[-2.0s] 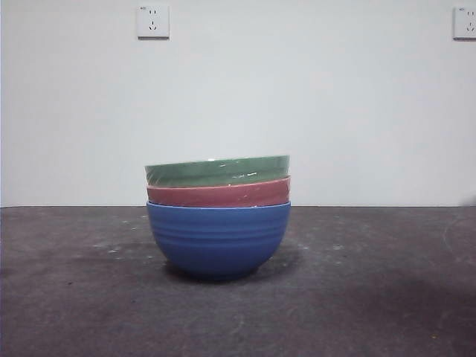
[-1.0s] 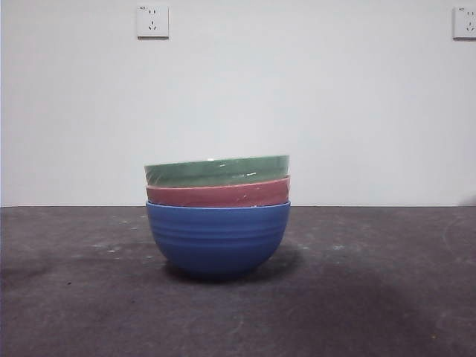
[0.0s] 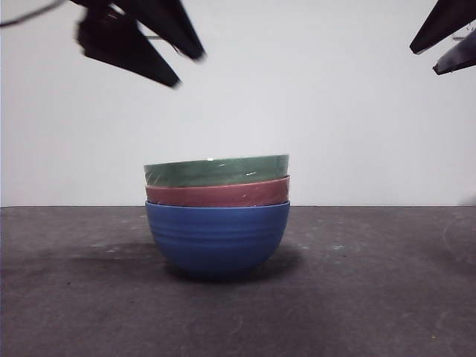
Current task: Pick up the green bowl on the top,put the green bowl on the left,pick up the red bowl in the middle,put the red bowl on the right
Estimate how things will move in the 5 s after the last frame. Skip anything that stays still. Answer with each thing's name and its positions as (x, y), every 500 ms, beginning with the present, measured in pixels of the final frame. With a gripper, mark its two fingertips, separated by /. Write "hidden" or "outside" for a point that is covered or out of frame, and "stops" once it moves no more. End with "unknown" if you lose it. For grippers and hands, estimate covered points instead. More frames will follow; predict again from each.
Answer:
green bowl: (218, 196) (218, 196) (215, 192) (205, 103) (141, 73) (90, 170) (72, 224) (74, 234) stops
red bowl: (218, 216) (218, 216) (216, 216) (210, 216) (209, 216) (209, 216) (209, 216) (210, 216) (211, 216) (212, 216) (228, 210)
blue bowl: (218, 239) (218, 239) (215, 239) (210, 239) (209, 239) (209, 239) (209, 239) (210, 239) (211, 239) (212, 239) (226, 233)
left gripper: (177, 84)/(202, 57) (218, 168)/(244, 165) (225, 171)/(234, 174) (228, 69)/(236, 72) outside (106, 180)/(114, 184) (104, 184)/(124, 187) (50, 74)/(82, 67) outside outside outside
right gripper: (413, 51)/(435, 71) (413, 51)/(435, 72) (414, 52)/(436, 73) (414, 53)/(436, 73) (415, 54)/(437, 75) (415, 54)/(437, 75) (414, 53)/(437, 74) (354, 24)/(377, 45) (234, 101)/(258, 110) (185, 201)/(211, 198) (188, 195)/(197, 191)

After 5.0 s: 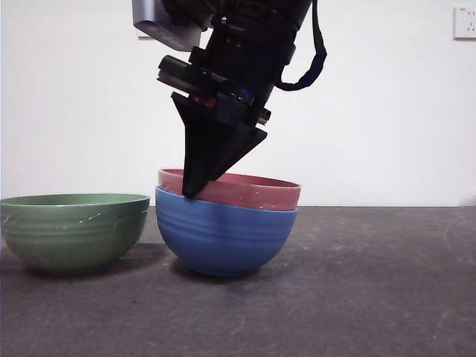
red bowl: (228, 211) (237, 180) (407, 119) (379, 217) (372, 235) stops
blue bowl: (226, 233) (219, 237) (213, 239) stops
right gripper: (188, 196)/(197, 193) (195, 157)/(203, 153) (360, 100)/(367, 96) (321, 191)/(329, 186) (305, 134)/(336, 137) outside outside outside outside outside outside

